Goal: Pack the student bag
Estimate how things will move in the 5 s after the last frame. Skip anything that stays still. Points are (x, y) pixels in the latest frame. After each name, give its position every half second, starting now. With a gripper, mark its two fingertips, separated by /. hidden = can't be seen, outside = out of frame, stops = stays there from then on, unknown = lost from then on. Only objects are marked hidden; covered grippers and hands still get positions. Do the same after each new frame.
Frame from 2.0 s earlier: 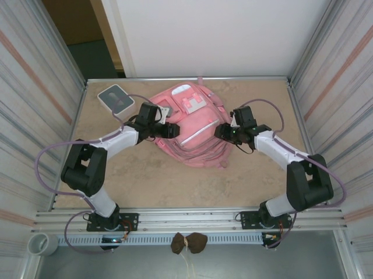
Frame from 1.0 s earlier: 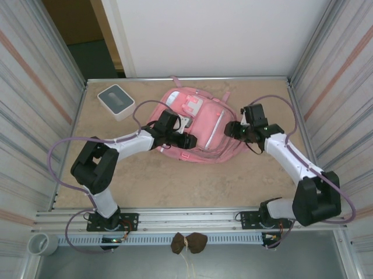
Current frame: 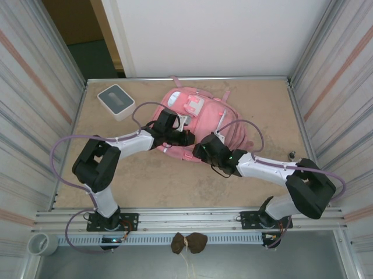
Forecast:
pink backpack: (199, 125) (199, 125) (199, 125) (199, 125) (198, 125) (197, 126) (196, 126) (195, 128) (194, 131) (192, 133) (191, 134)
robot's left gripper: (195, 141)/(196, 141) (196, 141)/(197, 141) (195, 141)/(196, 141) (195, 140)/(196, 140) (195, 140)/(195, 140) (189, 139)/(190, 139) (184, 135)/(188, 137) (199, 138)/(203, 151) (208, 146)/(208, 149) (197, 146)/(197, 148) (191, 142)/(193, 155)
robot's right gripper: (197, 149)/(206, 153) (199, 149)/(207, 152) (204, 150)/(205, 151) (201, 149)/(205, 150) (203, 150)/(204, 150) (217, 150)/(217, 150) (219, 150)/(220, 150) (218, 152)/(218, 152) (218, 152)/(218, 152) (222, 148)/(222, 148) (217, 150)/(217, 150)

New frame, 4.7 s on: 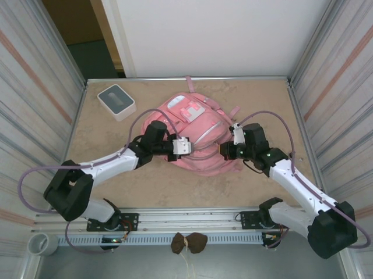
pink backpack: (191, 134) (191, 134) (189, 133) (189, 133) (188, 134) (187, 135) (185, 137) (184, 138) stops
robot's left gripper: (192, 146)/(192, 149) (199, 145)/(200, 159) (200, 152)/(200, 153) (199, 150)/(200, 151) (198, 149)/(198, 151) (184, 147)/(184, 149) (191, 141)/(194, 153) (196, 142)/(198, 150) (197, 147)/(197, 148) (191, 146)/(192, 152) (198, 144)/(199, 151)
robot's right gripper: (220, 147)/(220, 147) (215, 149)/(215, 149) (214, 152)/(214, 152) (209, 150)/(211, 149) (211, 148)/(211, 148) (218, 145)/(218, 145) (208, 148)/(208, 148) (204, 151)/(204, 151) (204, 151)/(204, 151) (207, 150)/(207, 150) (203, 152)/(203, 152)

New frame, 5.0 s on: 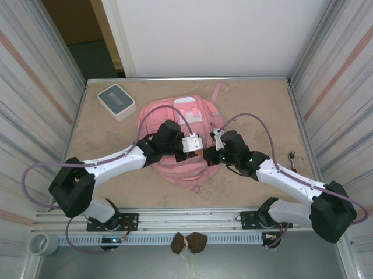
robot's left gripper: (198, 145)/(199, 151) (191, 150)/(191, 151) (194, 146)/(195, 156) (194, 147)/(195, 156) (189, 150)/(190, 152) (192, 150)/(192, 159) (189, 152)/(189, 154) (189, 154)/(189, 155) (190, 154)/(190, 156) (184, 133)/(189, 149) (118, 120)/(141, 124)
robot's right gripper: (203, 152)/(203, 152) (203, 152)/(203, 152) (201, 154)/(201, 154) (201, 154)/(201, 154) (201, 152)/(201, 152) (198, 156)/(198, 156) (201, 153)/(201, 153) (202, 149)/(202, 149) (217, 144)/(224, 143) (234, 129)/(252, 131) (239, 114)/(264, 114)

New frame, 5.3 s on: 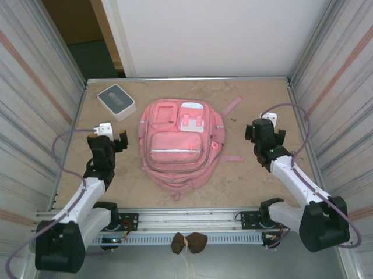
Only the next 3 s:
robot's left gripper: (98, 134)/(121, 131) (112, 134)/(132, 134) (114, 131)/(133, 132) stops
robot's right gripper: (254, 127)/(277, 130) (253, 132)/(273, 136) (250, 130)/(270, 133) stops

